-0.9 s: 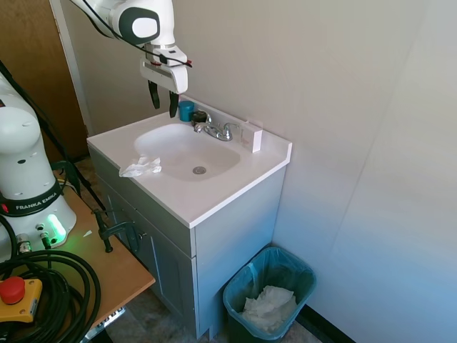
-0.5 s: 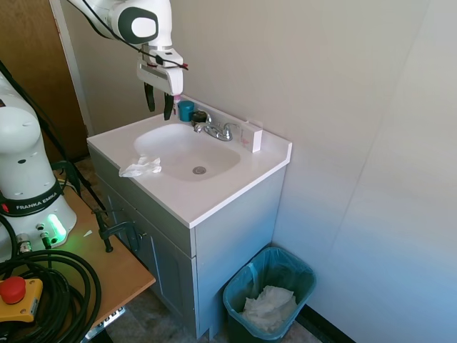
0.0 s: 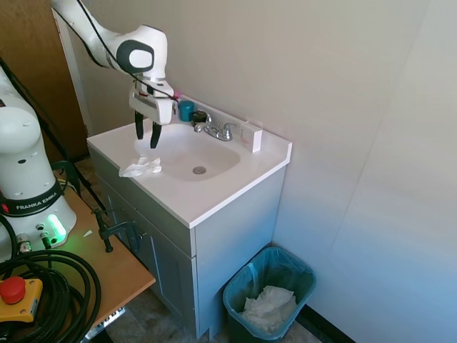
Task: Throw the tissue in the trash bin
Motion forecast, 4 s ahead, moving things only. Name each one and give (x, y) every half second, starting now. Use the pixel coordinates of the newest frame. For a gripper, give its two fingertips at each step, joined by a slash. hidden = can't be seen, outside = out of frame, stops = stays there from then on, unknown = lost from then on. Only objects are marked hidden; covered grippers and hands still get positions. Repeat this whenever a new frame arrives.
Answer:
crumpled white tissue: (141, 167) (141, 167) (142, 165) (143, 164) (144, 160) (161, 139) (222, 115) (271, 162) (277, 189)
robot gripper: (140, 139)/(153, 148) (141, 155)/(153, 164) (144, 157)/(153, 164) (147, 158)/(153, 164) (150, 155)/(153, 159) (169, 131)/(171, 135) (230, 106)/(232, 109) (280, 157)/(282, 161) (286, 185)/(288, 188)

